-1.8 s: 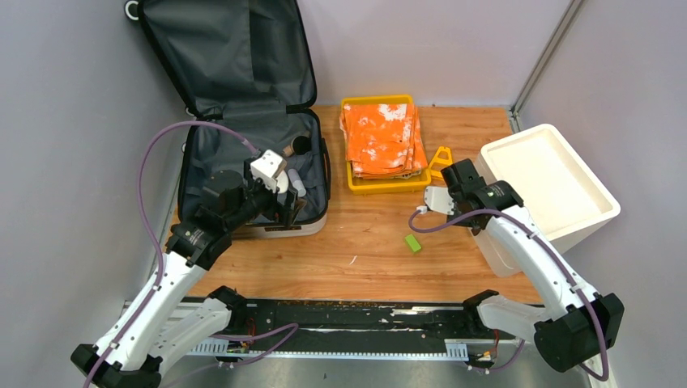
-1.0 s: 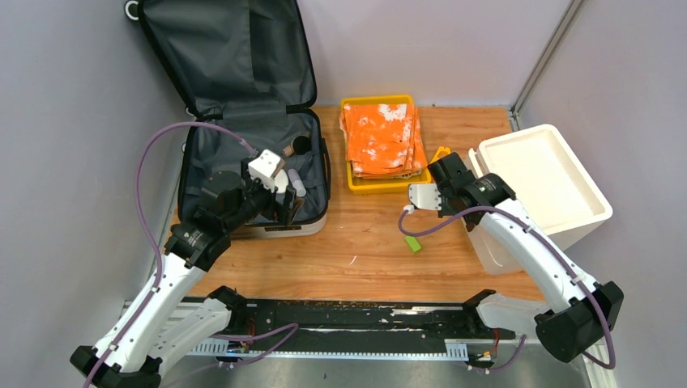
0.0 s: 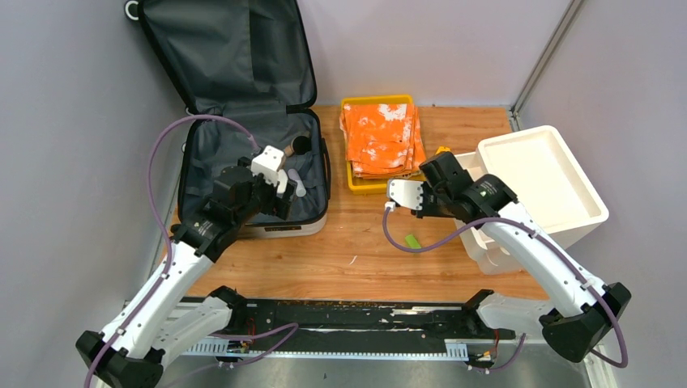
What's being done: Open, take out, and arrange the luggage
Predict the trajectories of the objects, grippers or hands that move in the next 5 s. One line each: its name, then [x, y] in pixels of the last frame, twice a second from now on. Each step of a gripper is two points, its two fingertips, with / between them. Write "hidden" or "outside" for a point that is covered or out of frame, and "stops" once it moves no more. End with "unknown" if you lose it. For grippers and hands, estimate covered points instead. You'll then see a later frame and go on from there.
lavender bottle with white cap: [296, 182] [296, 182] [296, 181] [296, 177] [298, 174] [313, 177] [328, 179] [348, 174] [385, 162] hidden hidden
robot's left gripper: [264, 180]/[294, 195] [263, 177]/[289, 176] [288, 179]/[306, 173] [295, 184]/[303, 181] [295, 166]/[301, 164] [321, 171]/[327, 172] [332, 179]/[337, 181] [330, 179]/[340, 184] [317, 190]/[336, 199] [306, 189]/[329, 200] [288, 185]/[315, 196]
robot's right gripper: [439, 205]/[439, 195] [400, 191]/[414, 165] [381, 180]/[399, 160] [379, 176]/[397, 156] [361, 164]/[379, 160] [340, 160]/[355, 164] [336, 162]/[347, 169] [335, 161]/[339, 164] [385, 147]/[392, 144] [450, 146]/[461, 141] [465, 176]/[476, 171]

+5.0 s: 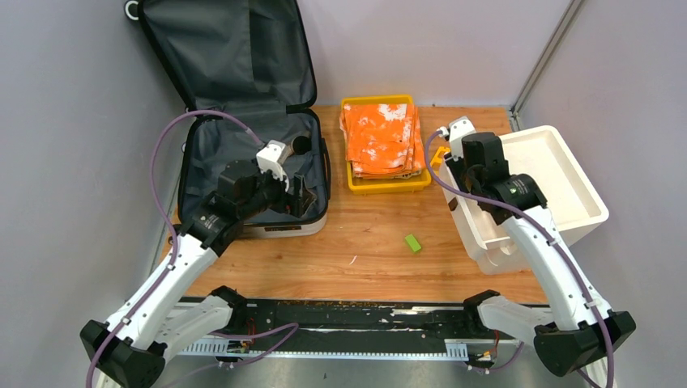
beige foundation bottle: [294, 146] hidden [294, 146] [294, 146] hidden hidden [294, 140] [291, 124] [304, 145] [313, 160] [317, 168]
robot's left gripper: [288, 185]/[315, 196] [279, 175]/[307, 187] [267, 148]/[294, 157] [275, 132]/[293, 142] [280, 141]/[291, 149] [283, 147]/[290, 153] [277, 146]/[283, 152] [280, 136]/[288, 140] [298, 164]/[305, 165] [310, 178]/[316, 180] [311, 186]/[316, 189]
robot's right gripper: [465, 176]/[476, 171] [457, 179]/[475, 172] [439, 163]/[459, 158] [420, 165]/[435, 157] [418, 163]/[432, 157] [416, 158]/[430, 152] [417, 155]/[432, 151] [413, 156]/[429, 153] [363, 155]/[379, 150] [323, 162]/[339, 161] [309, 161]/[319, 161]

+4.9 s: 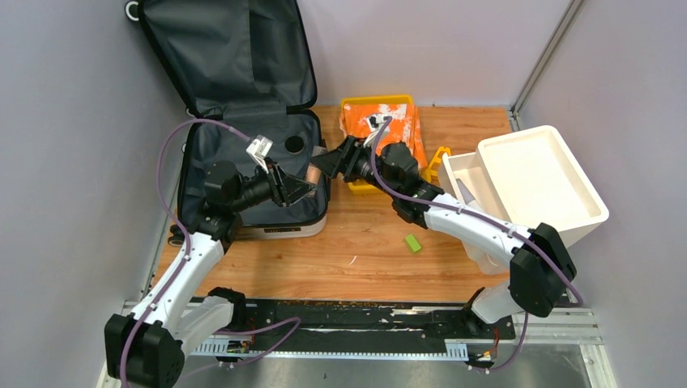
white top drawer: [484, 201] [484, 201] [484, 201] [484, 201] [484, 201] [484, 201] [484, 201] [486, 201] [498, 201] [506, 200] [508, 199]
beige foundation bottle: [316, 167] [323, 172] [351, 166] hidden [471, 199] [473, 202] [471, 206] [473, 206] hidden hidden hidden
robot's left gripper: [311, 183]/[316, 185] [311, 187]/[318, 192] [305, 191]/[320, 201] [285, 191]/[307, 202] [279, 196]/[304, 203] stops
robot's right gripper: [312, 160]/[324, 160] [308, 162]/[314, 162] [342, 152]/[349, 150] [419, 135]/[431, 130] [457, 168]/[469, 164] [462, 185]/[476, 180] [452, 179]/[461, 176] [440, 192]/[446, 190] [457, 185]/[464, 183] [470, 188]/[478, 185] [476, 188]/[485, 184]

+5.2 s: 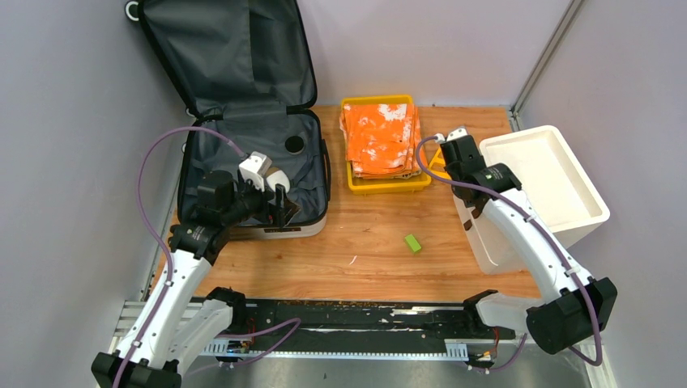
robot's left gripper: [276, 195]/[300, 206] [275, 196]/[299, 208] [276, 198]/[300, 210] [279, 199]/[303, 214] [284, 203]/[307, 220] stops
robot's right gripper: [476, 188]/[485, 184] [459, 194]/[468, 187] [467, 220]/[477, 206] [470, 220]/[477, 204] [465, 225]/[467, 210] [471, 220]/[471, 202] [473, 213]/[473, 203] [469, 211]/[469, 211] [464, 216]/[464, 207] [473, 217]/[473, 206] [475, 213]/[475, 208]

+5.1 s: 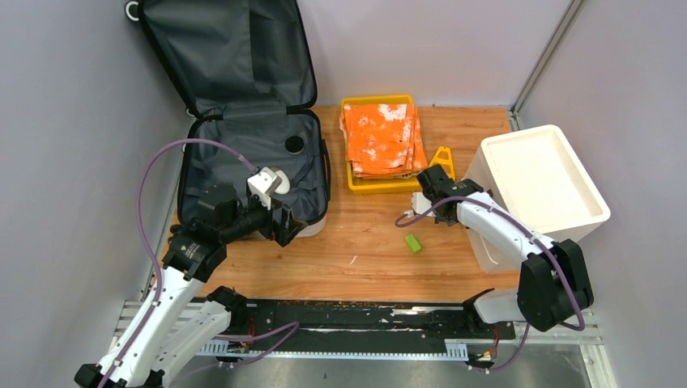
white middle drawer: [496, 212] [496, 212] [487, 212] [476, 213] stops
robot's left gripper: [284, 204]/[306, 223] [283, 204]/[306, 223] [283, 204]/[306, 222] [279, 202]/[303, 219] [252, 193]/[283, 200] [254, 163]/[279, 160] [269, 180]/[288, 176] [270, 179]/[287, 174] [273, 149]/[284, 146] [261, 178]/[281, 168] [267, 191]/[285, 176]
robot's right gripper: [475, 209]/[475, 208] [465, 212]/[465, 211] [446, 212]/[446, 211] [434, 215]/[434, 214] [418, 211]/[420, 195] [385, 187]/[401, 170] [375, 181]/[393, 165] [374, 184]/[392, 168] [356, 183]/[374, 173] [348, 185]/[365, 177] [356, 181]/[374, 170]

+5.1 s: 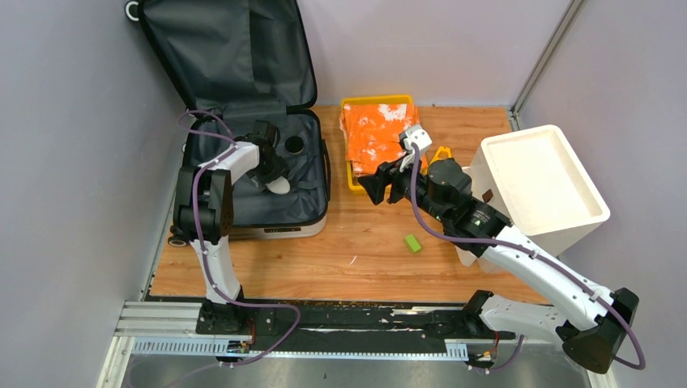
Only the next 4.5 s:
white oval bottle with tan cap: [277, 182] [275, 172] [296, 170] [312, 174] [333, 172] [356, 166] hidden hidden [471, 224] hidden
robot's left gripper: [268, 189]/[284, 177] [265, 176]/[281, 164] [286, 170]/[303, 160] [314, 180]/[328, 170] [314, 182]/[328, 170] [300, 184]/[322, 172] [270, 177]/[300, 179] [266, 178]/[297, 184] [257, 180]/[288, 188] [252, 183]/[283, 190]
robot's right gripper: [358, 179]/[377, 168] [353, 184]/[371, 173] [330, 186]/[347, 180] [316, 193]/[330, 191] [318, 189]/[321, 188] [369, 175]/[375, 173] [450, 187]/[456, 184] [468, 213]/[475, 210] [461, 210]/[469, 206] [439, 208]/[442, 206]

